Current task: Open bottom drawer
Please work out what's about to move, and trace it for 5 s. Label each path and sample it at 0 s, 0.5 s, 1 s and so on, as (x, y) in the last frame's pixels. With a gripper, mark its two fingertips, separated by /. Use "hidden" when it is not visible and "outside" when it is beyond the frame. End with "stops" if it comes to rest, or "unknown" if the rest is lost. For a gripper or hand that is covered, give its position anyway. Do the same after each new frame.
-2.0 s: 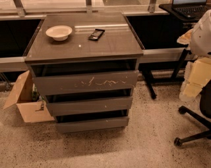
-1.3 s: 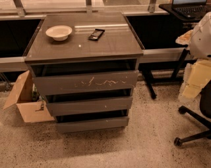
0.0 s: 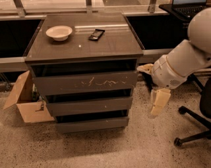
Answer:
robot gripper with yellow fingers: (137, 69)/(151, 117) (129, 78)/(144, 123) (116, 98)/(133, 137) (111, 109)/(126, 145) (109, 113)/(123, 147) (108, 114)/(122, 146) (107, 116)/(119, 145) (106, 117)/(118, 144) (108, 118)/(119, 144) (110, 118)/(120, 143) (111, 115)/(119, 140)

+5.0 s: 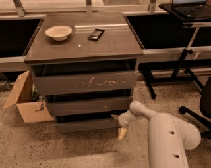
gray bottom drawer: (92, 122) (92, 122) (92, 122) (92, 123) (92, 124) (92, 129) stops
robot gripper with yellow fingers: (111, 115)/(119, 140) (112, 115)/(119, 139) (113, 115)/(118, 138) (112, 117)/(116, 135) (112, 120)/(113, 127) (113, 126)/(114, 132) (112, 126)/(113, 131) (112, 126)/(113, 130) (112, 121)/(116, 135) (112, 117)/(117, 140) (110, 120)/(117, 142)

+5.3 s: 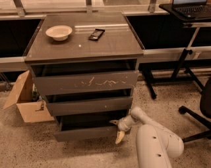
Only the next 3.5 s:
gray bottom drawer: (92, 128) (92, 129) (92, 132) (92, 134) (92, 135) stops
robot gripper with yellow fingers: (109, 122)/(116, 143) (110, 126)/(113, 140) (110, 131)/(111, 136) (110, 133)/(111, 138) (109, 136)/(111, 141) (110, 136)/(111, 142) (110, 136)/(111, 142) (108, 135)/(111, 144)

